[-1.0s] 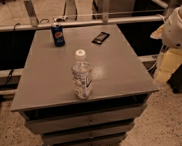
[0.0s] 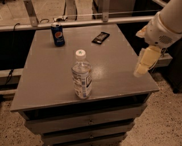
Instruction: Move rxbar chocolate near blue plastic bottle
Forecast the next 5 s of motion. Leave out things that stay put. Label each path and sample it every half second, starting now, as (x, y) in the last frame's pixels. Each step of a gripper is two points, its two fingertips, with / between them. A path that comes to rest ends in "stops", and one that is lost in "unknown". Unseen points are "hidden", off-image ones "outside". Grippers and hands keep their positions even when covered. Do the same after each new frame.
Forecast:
robot gripper: (137, 75)/(137, 69) (117, 64)/(118, 59) (105, 54)/(106, 51) (96, 47)/(98, 44) (90, 44)/(93, 41) (90, 43)/(92, 40) (91, 43)/(93, 40) (93, 43)/(93, 41) (93, 43)/(93, 41) (94, 42)/(94, 41) (97, 40)/(96, 38)

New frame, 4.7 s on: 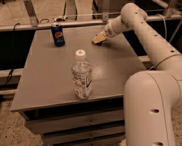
black chocolate RXBAR: (100, 39) (103, 39) (104, 42) (104, 47) (104, 55) (103, 61) (102, 66) (101, 70) (101, 73) (101, 79) (101, 83)
robot gripper: (94, 42)/(94, 41) (98, 39)/(97, 37) (101, 39)/(101, 37) (103, 44)/(103, 41) (103, 52)/(103, 48) (103, 58)/(103, 54) (102, 63)/(102, 59) (101, 69)/(101, 64) (101, 74)/(101, 68) (103, 80)/(101, 68) (112, 90)/(103, 59)

